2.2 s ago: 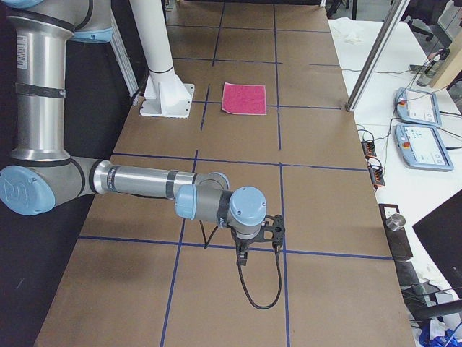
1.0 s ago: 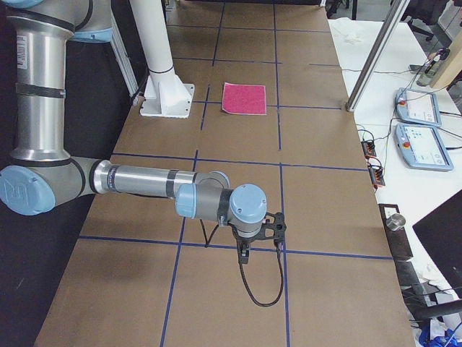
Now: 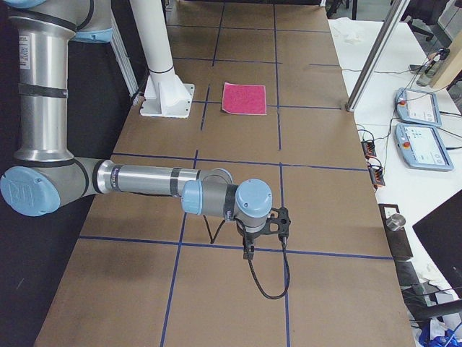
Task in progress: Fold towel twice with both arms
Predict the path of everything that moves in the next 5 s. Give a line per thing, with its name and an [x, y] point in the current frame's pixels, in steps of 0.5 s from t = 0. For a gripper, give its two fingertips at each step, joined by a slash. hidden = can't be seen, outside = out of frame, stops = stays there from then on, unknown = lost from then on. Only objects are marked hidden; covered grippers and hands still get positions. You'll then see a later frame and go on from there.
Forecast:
left gripper: outside [264, 37]/[264, 35] [255, 49]/[255, 48] [241, 69]/[241, 68] [231, 83]/[231, 82] [230, 84]/[229, 83] stops
right gripper: [248, 260]/[248, 256] [263, 245]/[263, 241] [269, 222]/[269, 219] [271, 195]/[271, 192] [271, 174]/[271, 171] [270, 169]/[270, 166] [268, 164]/[269, 161] [264, 156]/[265, 153] [250, 137]/[252, 135] [238, 121]/[239, 119] [229, 117]/[231, 116]

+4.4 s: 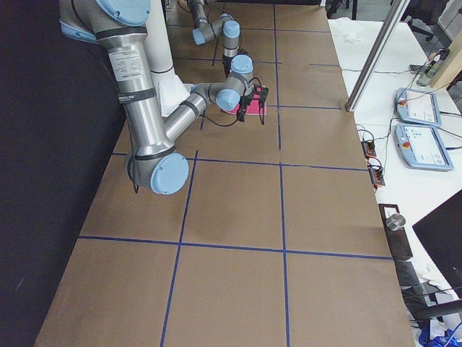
pink and grey towel: [244, 99] [244, 99] [244, 99] [244, 99] [244, 99] [244, 99] [246, 99] [248, 99] [251, 99] [254, 98] [256, 98]
left gripper: [227, 85]/[226, 83] [227, 85]/[226, 83] [227, 85]/[226, 83] [227, 84]/[226, 83] [227, 84]/[226, 83] [227, 84]/[226, 83] [229, 82]/[229, 82] [233, 81]/[233, 80] [241, 79]/[240, 79] [248, 78]/[248, 77] [254, 78]/[253, 77]
right gripper: [240, 121]/[241, 120] [231, 118]/[232, 117] [221, 115]/[223, 113] [219, 113]/[220, 112] [219, 113]/[221, 112] [220, 112]/[221, 111] [224, 110]/[224, 109] [229, 107]/[230, 107] [238, 105]/[239, 105] [247, 104]/[248, 103] [254, 104]/[255, 103]

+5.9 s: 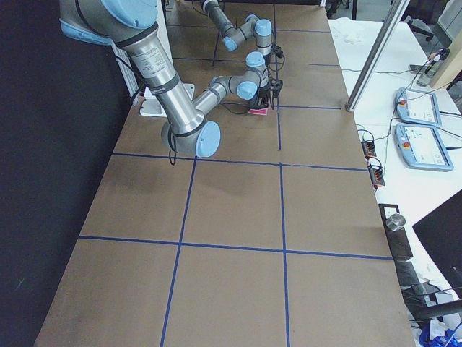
left gripper: [261, 80]/[260, 80] [262, 80]/[261, 79] [260, 81]/[259, 79] [256, 81]/[255, 80] [252, 81]/[251, 81] [251, 82]/[250, 81] [252, 81]/[252, 81] [254, 80]/[254, 79] [256, 79]/[255, 78] [257, 83]/[257, 83] [258, 93]/[257, 92]
right gripper: [263, 107]/[263, 106] [265, 110]/[267, 108] [269, 113]/[270, 111] [272, 116]/[273, 114] [275, 119]/[276, 117] [277, 121]/[278, 119] [277, 122]/[278, 120] [277, 124]/[277, 121] [276, 125]/[277, 122] [273, 129]/[274, 126] [268, 135]/[269, 133]

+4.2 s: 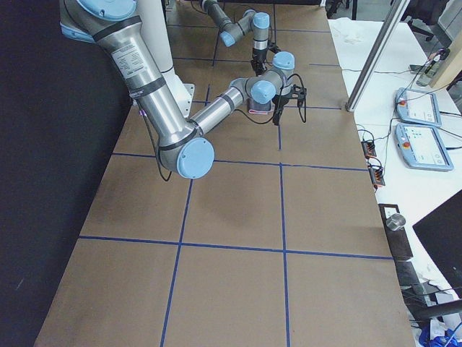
left gripper: [257, 78]/[256, 77] [258, 88]/[257, 87] [258, 97]/[257, 97] [259, 100]/[258, 99] [260, 87]/[259, 86] [263, 62]/[262, 60] [268, 29]/[268, 27] outside outside outside outside
right gripper: [276, 125]/[276, 123] [271, 132]/[271, 130] [266, 138]/[266, 136] [263, 146]/[263, 143] [264, 154]/[265, 151] [261, 183]/[261, 180] [254, 227]/[254, 223] [242, 258]/[242, 254] [236, 269]/[236, 265] stops

